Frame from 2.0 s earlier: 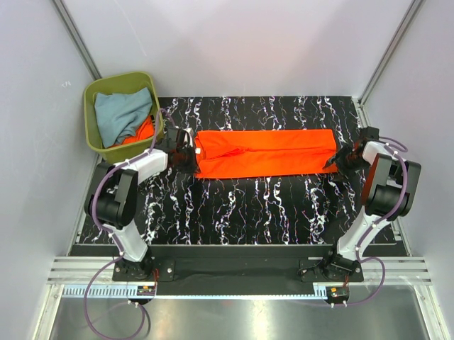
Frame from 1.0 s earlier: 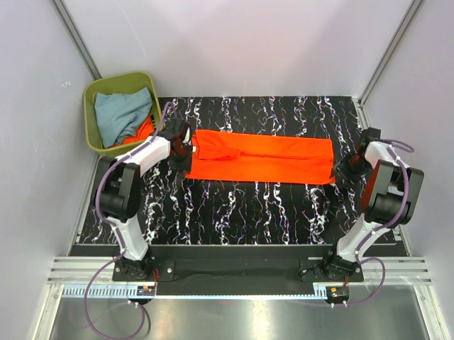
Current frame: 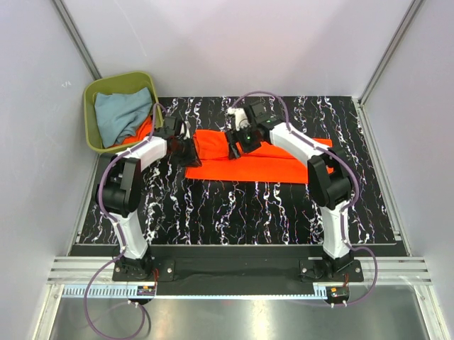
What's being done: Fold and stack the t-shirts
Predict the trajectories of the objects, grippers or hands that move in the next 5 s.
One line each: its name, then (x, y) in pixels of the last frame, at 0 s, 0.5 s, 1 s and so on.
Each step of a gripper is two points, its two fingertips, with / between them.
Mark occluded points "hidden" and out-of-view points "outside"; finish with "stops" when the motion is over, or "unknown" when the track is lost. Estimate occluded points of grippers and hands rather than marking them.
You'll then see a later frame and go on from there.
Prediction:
left gripper: (201, 165)/(189, 167) (200, 167)/(189, 168) (199, 171)/(191, 173) (198, 171)/(190, 173) (202, 160)/(191, 162) (213, 156)/(200, 159) (213, 162)/(201, 165) (213, 161)/(203, 164) (211, 158)/(203, 161) (213, 145)/(205, 148) (219, 125)/(212, 129)
right gripper: (230, 159)/(239, 157) (223, 163)/(231, 160) (231, 154)/(235, 152) (235, 150)/(239, 148) (241, 139)/(251, 136) (268, 141)/(282, 140) (300, 159)/(316, 165) (317, 167)/(326, 172) (323, 178)/(329, 183) (306, 191)/(312, 198) (269, 211)/(276, 218)

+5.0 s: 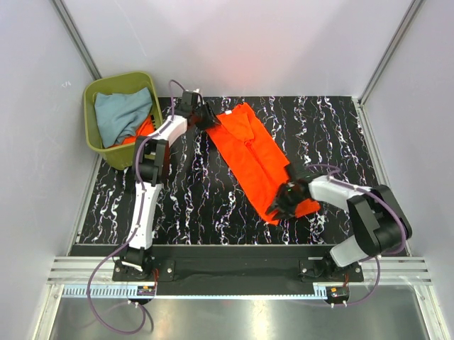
orange t-shirt: (261, 164) (250, 178) (250, 178) (249, 169) (242, 169) (242, 169) (242, 169) (242, 169) (242, 170) (242, 171) (242, 164)
left gripper: (219, 123)/(213, 127) (217, 117)/(210, 122) (248, 128)/(237, 134) (236, 134)/(227, 137) (227, 146)/(215, 148) (224, 184)/(212, 190) (222, 214)/(211, 220) (223, 222)/(213, 227) (223, 224)/(215, 228) (219, 227)/(216, 229) (220, 207)/(217, 209)
right gripper: (267, 212)/(274, 219) (232, 222)/(241, 232) (264, 191)/(280, 198) (269, 211)/(284, 218) (257, 211)/(275, 220) (261, 217)/(279, 225) (267, 220)/(282, 227) (266, 220)/(281, 227) (265, 222)/(276, 227) (270, 225)/(272, 227) (269, 205)/(272, 208)

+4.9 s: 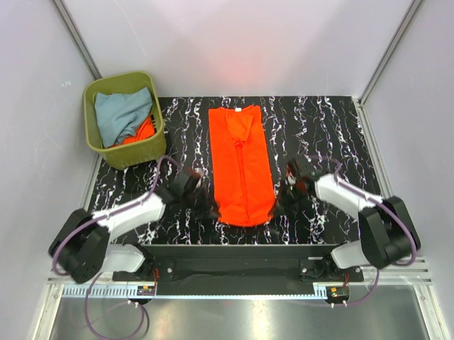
orange t-shirt: (242, 168) (240, 143) (240, 136) (240, 135) (240, 135) (240, 136) (246, 143) stops
left gripper: (221, 215)/(218, 217) (216, 155)/(213, 158) (218, 145)/(215, 148) (215, 135)/(204, 140) (227, 152)/(214, 155) (227, 166)/(219, 169) (222, 168)/(212, 169) (240, 174)/(227, 176) (231, 189)/(218, 190) (233, 187)/(220, 197) (230, 180)/(224, 191)
right gripper: (270, 213)/(273, 216) (264, 151)/(267, 153) (264, 138)/(267, 140) (269, 122)/(281, 130) (266, 138)/(277, 145) (264, 156)/(270, 160) (270, 163)/(276, 168) (253, 166)/(266, 167) (273, 178)/(279, 184) (279, 170)/(283, 179) (280, 168)/(283, 177)

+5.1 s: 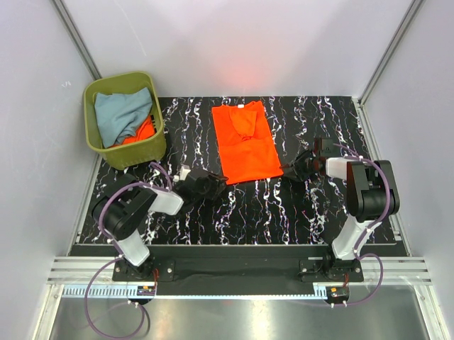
orange t-shirt: (247, 143) (247, 143) (247, 142) (247, 144) (252, 167) (249, 186) (249, 164) (250, 151) (248, 163) (246, 192) (246, 191)
left gripper: (229, 178)/(225, 188) (231, 179)/(227, 188) (231, 181)/(228, 185) (228, 184)/(226, 186) (224, 204)/(221, 207) (219, 218)/(216, 221) (222, 154)/(220, 157) (223, 152)/(220, 155) (215, 186)/(213, 189) (208, 215)/(206, 218) (213, 197)/(211, 200)
right gripper: (280, 168)/(283, 176) (279, 169)/(282, 177) (278, 170)/(280, 176) (278, 175)/(281, 178) (282, 203)/(284, 207) (280, 216)/(283, 218) (276, 161)/(279, 164) (278, 154)/(281, 157) (278, 189)/(281, 192) (275, 221)/(278, 224) (275, 211)/(278, 214)

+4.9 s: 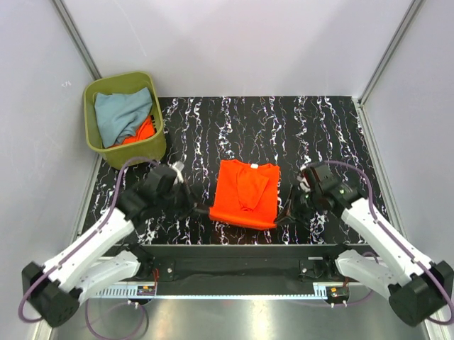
orange t-shirt: (246, 195) (246, 182) (249, 177) (252, 174) (255, 172) (255, 172) (246, 180) (238, 187) stops
left gripper: (211, 209)/(209, 212) (219, 165)/(216, 168) (222, 148)/(216, 151) (224, 138)/(213, 142) (225, 135)/(211, 139) (220, 162)/(207, 166) (215, 174)/(203, 178) (242, 178)/(230, 179) (279, 182)/(269, 186) (273, 187)/(263, 192) (271, 190)/(261, 194)
right gripper: (275, 221)/(277, 224) (276, 185)/(279, 187) (283, 168)/(289, 173) (291, 156)/(302, 165) (296, 148)/(310, 159) (286, 153)/(297, 162) (271, 178)/(279, 185) (269, 186)/(277, 193) (277, 181)/(285, 188) stops

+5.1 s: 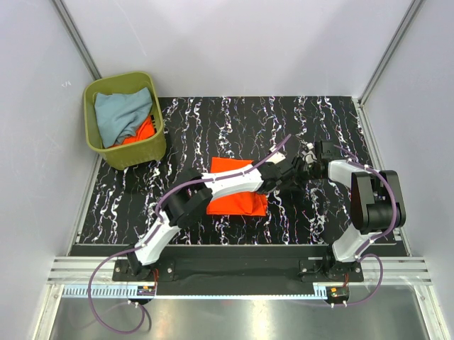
left gripper: (270, 191)/(260, 194) (269, 191)/(261, 194) (267, 191)/(261, 193) (266, 187)/(261, 189) (265, 181)/(260, 183) (263, 181)/(258, 183) (265, 179)/(260, 179) (269, 179)/(264, 179) (272, 184)/(265, 183) (270, 186)/(261, 184) (255, 180)/(245, 179)
right gripper: (276, 182)/(284, 189) (274, 183)/(282, 190) (273, 182)/(280, 189) (271, 181)/(277, 188) (267, 179)/(272, 185) (265, 180)/(269, 186) (264, 181)/(268, 186) (266, 181)/(269, 186) (269, 179)/(273, 184) (272, 171)/(276, 175) (265, 162)/(270, 167)

